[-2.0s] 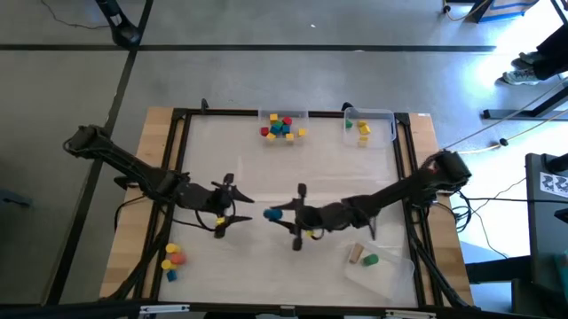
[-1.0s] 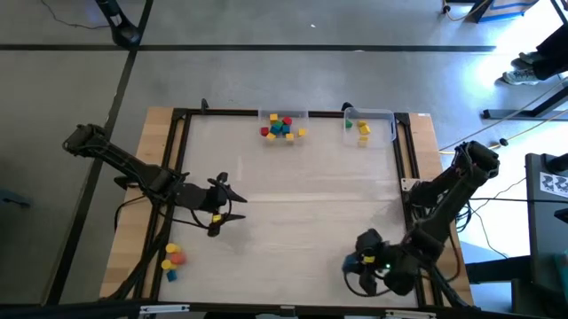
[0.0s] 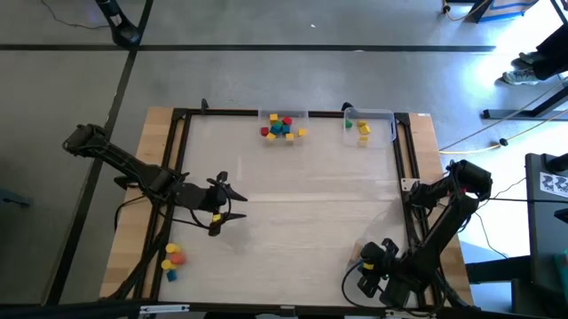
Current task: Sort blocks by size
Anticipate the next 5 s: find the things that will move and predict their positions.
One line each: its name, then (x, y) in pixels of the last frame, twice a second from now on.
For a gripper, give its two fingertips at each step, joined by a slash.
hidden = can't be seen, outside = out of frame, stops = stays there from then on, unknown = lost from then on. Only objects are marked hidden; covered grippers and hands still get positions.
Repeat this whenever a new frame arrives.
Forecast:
red cylinder block: (177, 258) (177, 258) (177, 258) (177, 258) (177, 258) hidden hidden hidden hidden hidden (196, 255)
robot's left gripper: (247, 202)/(246, 215) (247, 202)/(246, 215) (247, 202)/(246, 215) (248, 201)/(246, 216) (237, 215)/(233, 229) (203, 245)/(200, 259) (187, 254)/(182, 268) (183, 251)/(180, 264) (180, 249)/(177, 263) (179, 252)/(178, 259) (193, 250)/(191, 257)
robot's right gripper: (359, 268)/(363, 262) (358, 262)/(364, 254) (360, 266)/(368, 256) (330, 231)/(338, 219) (306, 204)/(314, 194) (301, 207)/(307, 197) (300, 205)/(306, 195) (297, 206)/(303, 196) (296, 208)/(301, 197) (296, 208)/(301, 197) (295, 220)/(299, 207)

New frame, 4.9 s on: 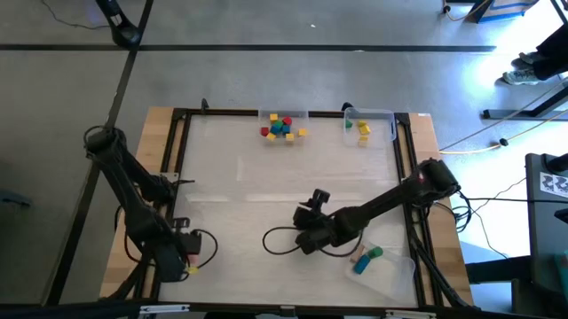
red cylinder block: (191, 260) (216, 236) (236, 222) (243, 216) (242, 216) (243, 217) (244, 219) stops
robot's left gripper: (186, 253)/(185, 261) (216, 228)/(213, 237) (237, 216)/(235, 225) (241, 211)/(240, 220) (242, 214)/(240, 223) (242, 216)/(240, 225) (244, 217)/(242, 226) (244, 217)/(242, 226) (244, 217)/(242, 226) stops
robot's right gripper: (296, 216)/(300, 204) (282, 224)/(285, 210) (270, 223)/(271, 208) (252, 225)/(253, 212) (249, 219)/(250, 206) (247, 228)/(246, 214) (246, 228)/(242, 210) (245, 230)/(242, 215) (245, 228)/(242, 220) stops

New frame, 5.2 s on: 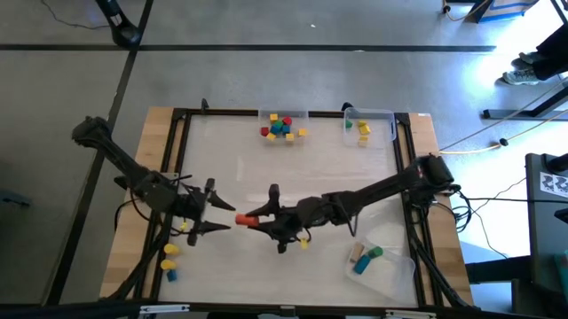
red cylinder block: (248, 220) (295, 235) (342, 249) hidden hidden hidden hidden hidden (377, 267) stops
robot's left gripper: (237, 211)/(233, 227) (225, 205)/(221, 220) (226, 204)/(222, 219) (226, 204)/(222, 219) (228, 198)/(225, 213) (228, 197)/(225, 213) (229, 197)/(226, 212) (223, 215)/(220, 229) (184, 232)/(185, 246) (174, 239)/(174, 253) (172, 240)/(172, 253)
robot's right gripper: (247, 227)/(246, 218) (288, 248)/(288, 237) (344, 250)/(349, 243) (372, 268)/(378, 263) (374, 267)/(381, 263) (377, 278)/(388, 271) (345, 246)/(355, 236) (313, 211)/(320, 198) (309, 205)/(315, 193) stops

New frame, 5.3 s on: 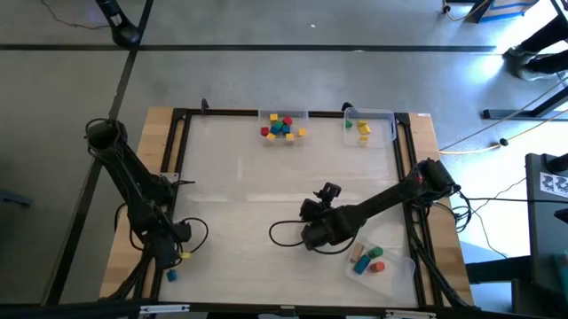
yellow cylinder block: hidden hidden (203, 237) (227, 221) (237, 222) (241, 221) stops
robot's left gripper: (168, 242)/(169, 255) (170, 244)/(170, 250) (203, 237)/(202, 244) (230, 218)/(228, 226) (242, 219)/(240, 228) stops
robot's right gripper: (308, 205)/(314, 193) (308, 204)/(314, 192) (290, 215)/(293, 201) (257, 220)/(257, 205) (247, 228)/(246, 211) (243, 227)/(243, 212) (243, 226)/(243, 215) (244, 235)/(242, 216) (243, 228)/(242, 214) (243, 226)/(242, 213) (247, 226)/(246, 213)

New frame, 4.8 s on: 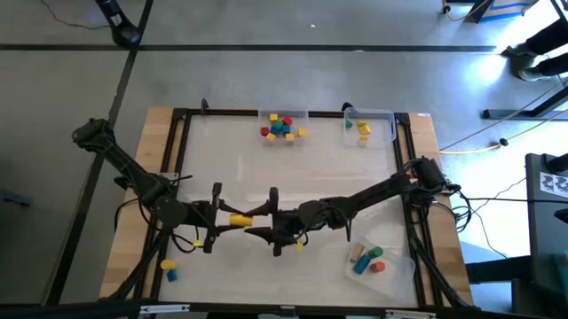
yellow cylinder block: (241, 220) (241, 218) (241, 217) (241, 215) (242, 213) (242, 213) (243, 213) (263, 218) (306, 232) hidden hidden
robot's left gripper: (245, 216)/(244, 226) (243, 212)/(242, 221) (245, 212)/(244, 221) (247, 211)/(246, 220) (247, 210)/(246, 219) (247, 208)/(245, 221) (236, 205)/(234, 218) (218, 196)/(217, 207) stops
robot's right gripper: (244, 228)/(243, 214) (247, 221)/(246, 214) (242, 222)/(241, 215) (241, 219)/(240, 212) (241, 216)/(240, 212) (241, 218)/(240, 213) (242, 219)/(241, 214) (256, 226)/(255, 218) (300, 235)/(301, 225) (354, 258)/(358, 251) (367, 280)/(372, 274)

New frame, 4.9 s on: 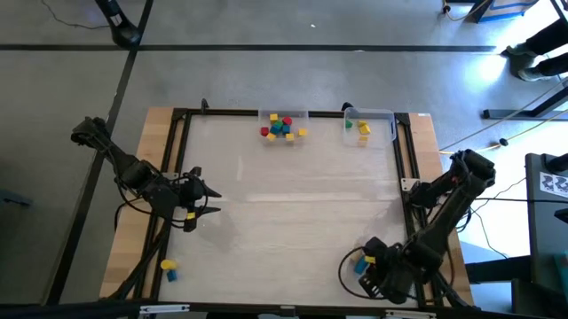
robot's left gripper: (221, 197)/(221, 208) (221, 197)/(221, 208) (221, 197)/(221, 208) (221, 197)/(221, 208) (222, 197)/(221, 209) (230, 208)/(227, 220) (200, 242)/(197, 253) (176, 258)/(174, 270) (169, 259)/(168, 270) (168, 260)/(168, 267) (173, 259)/(172, 266)
robot's right gripper: (368, 277)/(373, 271) (368, 277)/(374, 272) (368, 273)/(374, 268) (366, 277)/(376, 267) (358, 269)/(368, 257) (312, 225)/(320, 210) (301, 213)/(305, 200) (300, 210)/(304, 197) (300, 210)/(304, 197) (300, 210)/(304, 197) (304, 225)/(307, 210)

